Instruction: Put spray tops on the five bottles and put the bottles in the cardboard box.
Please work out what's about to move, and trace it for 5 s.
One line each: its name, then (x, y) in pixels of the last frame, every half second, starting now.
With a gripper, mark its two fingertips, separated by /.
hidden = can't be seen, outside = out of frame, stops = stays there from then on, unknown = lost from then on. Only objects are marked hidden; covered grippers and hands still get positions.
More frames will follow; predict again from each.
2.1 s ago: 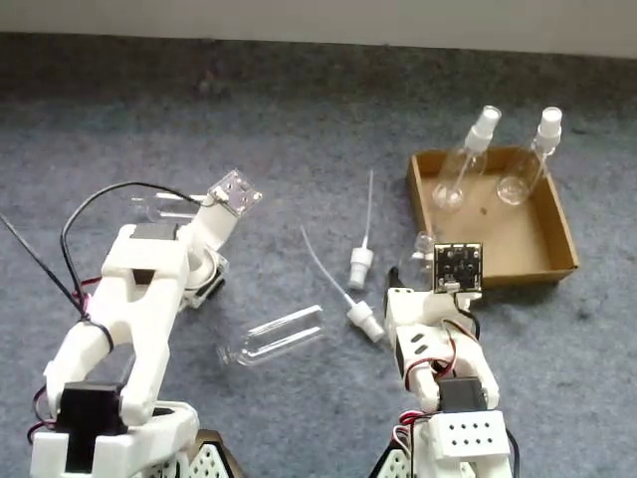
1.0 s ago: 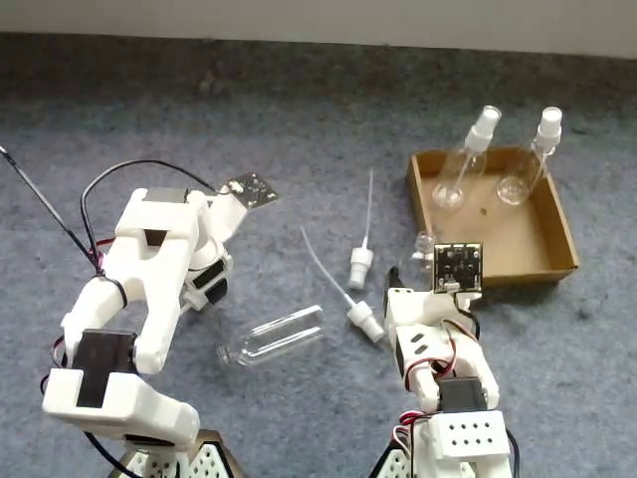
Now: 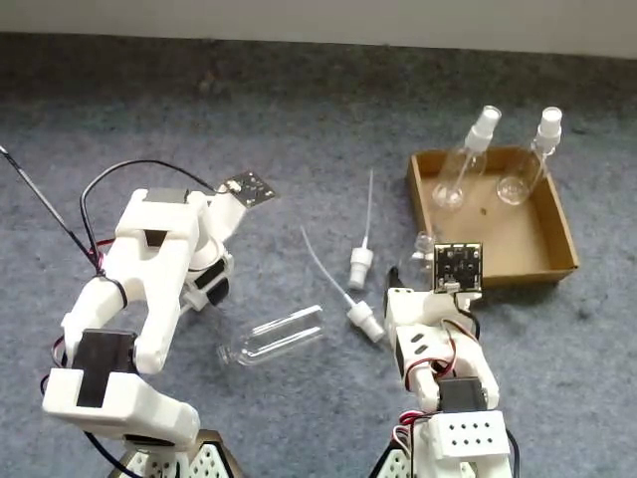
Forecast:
clear plastic bottle: (418, 271) (418, 271) (418, 271) (418, 271) (388, 272) (370, 265) (357, 262) (339, 266) (321, 269) stops
white spray top with tube: hidden hidden (183, 317) (185, 313) (177, 283) (178, 271) (198, 252) (227, 217) (255, 182) (269, 175) (275, 174)
white spray top with tube: (347, 296) (347, 296) (347, 296) (347, 296) (339, 299) (330, 302) stops
left gripper: (181, 289)/(213, 307) (188, 293)/(217, 310) (194, 301)/(218, 318) (200, 301)/(216, 315) (191, 270)/(206, 284) (196, 241)/(212, 255) (213, 208)/(236, 222) (230, 170)/(264, 182) (246, 133)/(292, 143) (258, 129)/(304, 135) (263, 130)/(307, 135)
right gripper: (393, 267)/(440, 264) (393, 267)/(440, 264) (393, 267)/(440, 264) (393, 267)/(440, 264) (365, 270)/(410, 261) (345, 262)/(391, 250) (329, 258)/(376, 242) (310, 262)/(355, 239) (291, 266)/(334, 236) stops

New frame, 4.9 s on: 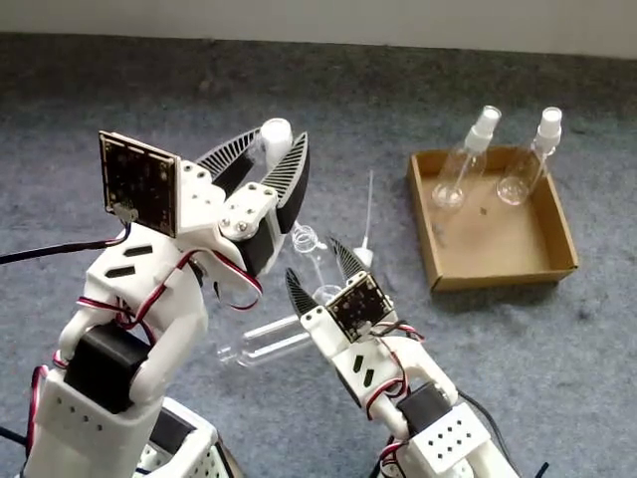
white spray top with tube: (274, 171) (281, 182) (291, 205) (299, 238) (300, 246) (303, 238) stops
left gripper: (262, 126)/(307, 131) (270, 143)/(311, 149) (280, 170)/(316, 178) (286, 203)/(316, 213) (282, 216)/(315, 226) (280, 219)/(318, 231) (279, 211)/(318, 223) (280, 207)/(318, 221) (283, 211)/(312, 221) (284, 215)/(307, 223) (284, 219)/(304, 225)

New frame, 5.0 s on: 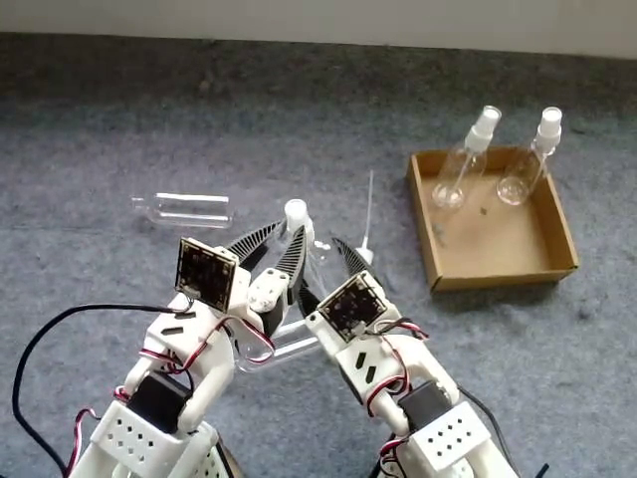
clear plastic bottle: (320, 269) (340, 261) (359, 253) (374, 246) (369, 234) (340, 227) (297, 247) (304, 248) (356, 234) (453, 218) (467, 206)
white spray top with tube: (306, 236) (327, 224) (348, 211) (366, 201) (363, 187) (328, 180) (282, 204) (302, 219) (362, 232) (460, 211) (473, 190)
left gripper: (284, 219)/(304, 225) (278, 232)/(298, 236) (273, 245)/(291, 247) (277, 261)/(295, 263) (310, 289)/(325, 296) (312, 307)/(327, 315) (286, 296)/(305, 304) (266, 272)/(283, 277) (259, 256)/(272, 258) stops
right gripper: (296, 269)/(332, 237) (313, 256)/(354, 231) (331, 244)/(376, 224) (345, 234)/(393, 219) (339, 223)/(389, 205) (306, 219)/(360, 193) (262, 244)/(313, 209) (270, 245)/(321, 209) (320, 229)/(370, 205) (423, 199)/(482, 192) (444, 191)/(494, 189)

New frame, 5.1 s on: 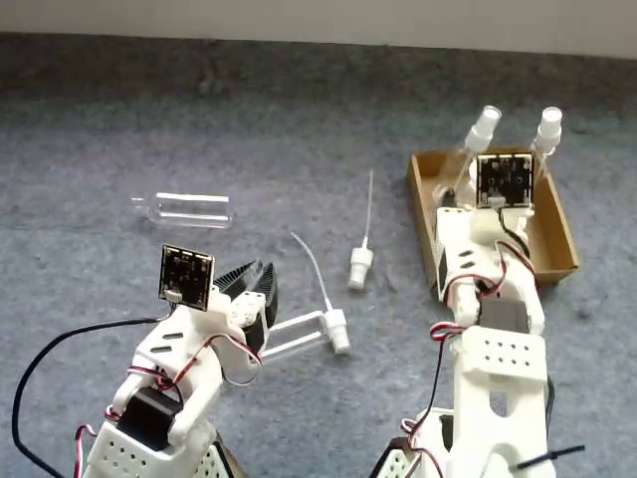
clear plastic bottle: (470, 203) (460, 204) (458, 202) (475, 189) (475, 194) (476, 198) stops
white spray top with tube: (476, 185) (468, 180) (467, 178) (487, 164) (487, 167) stops
clear bottle with white spray top: (465, 162) (465, 162) (465, 158) (467, 148) stops
left gripper: (258, 260)/(272, 262) (258, 260)/(272, 262) (258, 260)/(272, 262) (259, 265)/(272, 266) (261, 263)/(274, 264) (262, 260)/(275, 261) (263, 260)/(276, 261) (263, 260)/(276, 261) (241, 249)/(254, 250) (190, 232)/(203, 231) (179, 230)/(192, 229)
right gripper: (448, 189)/(497, 188) (438, 193)/(485, 191) (436, 192)/(482, 190) (451, 178)/(498, 181) (450, 191)/(499, 194) (450, 204)/(500, 207) (448, 207)/(509, 212) (445, 209)/(519, 215) (451, 217)/(533, 222) (368, 240)/(453, 217) (337, 273)/(417, 242)

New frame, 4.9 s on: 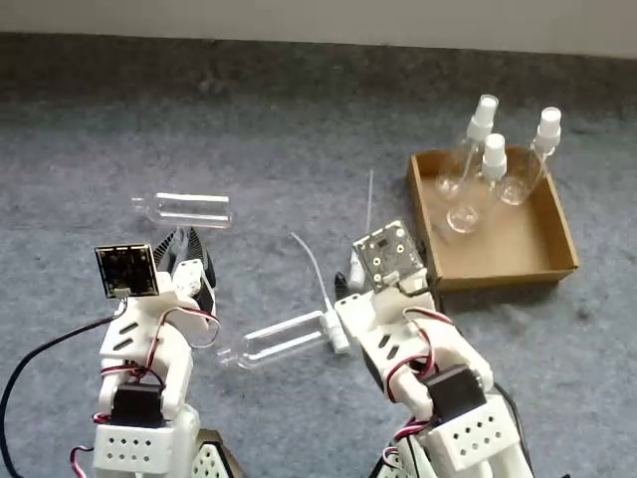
clear plastic bottle: (278, 340) (278, 340) (278, 340) (278, 340) (278, 340) (278, 340) hidden (276, 341) (272, 275) (323, 269) (389, 281)
left gripper: (179, 228)/(192, 227) (180, 237)/(193, 236) (161, 247)/(174, 245) (119, 257)/(132, 253) (101, 260)/(112, 256) stops
right gripper: (338, 273)/(419, 241) (332, 275)/(410, 244) (320, 298)/(391, 253) (305, 331)/(365, 254) (288, 347)/(315, 252) (277, 364)/(278, 282) (287, 369)/(279, 307) (290, 366)/(279, 316) (276, 301)/(288, 260) (318, 291)/(345, 261) (374, 300)/(413, 279)

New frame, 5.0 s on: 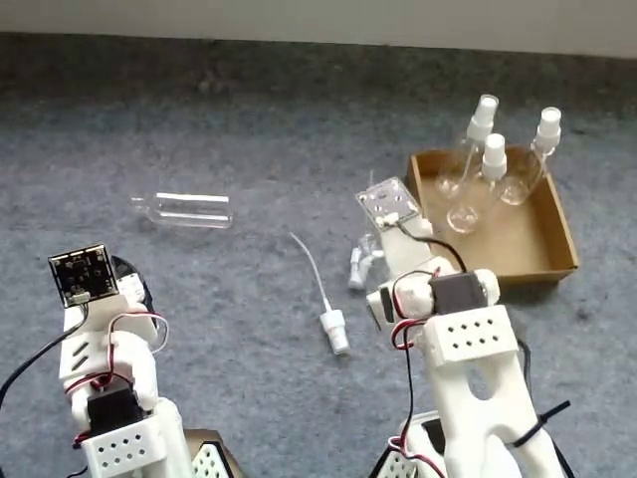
clear plastic bottle: (389, 281) (396, 294) (402, 307) (406, 317) (407, 324) (408, 331) (410, 310) (411, 289) (411, 282) stops
left gripper: (101, 260)/(112, 256) (101, 260)/(113, 256) (101, 259)/(113, 255) (102, 259)/(113, 255) (102, 259)/(113, 255) (102, 259)/(113, 255) (127, 260)/(146, 260) (152, 261)/(179, 266) (197, 268)/(226, 274) (254, 279)/(281, 284) (295, 291)/(324, 296)
right gripper: (374, 300)/(413, 279) (379, 311)/(418, 291) (384, 323)/(424, 303) (387, 331)/(427, 312) (388, 333)/(428, 315) (389, 336)/(428, 319) (387, 316)/(430, 302) (384, 296)/(433, 286) (383, 288)/(433, 281) stops

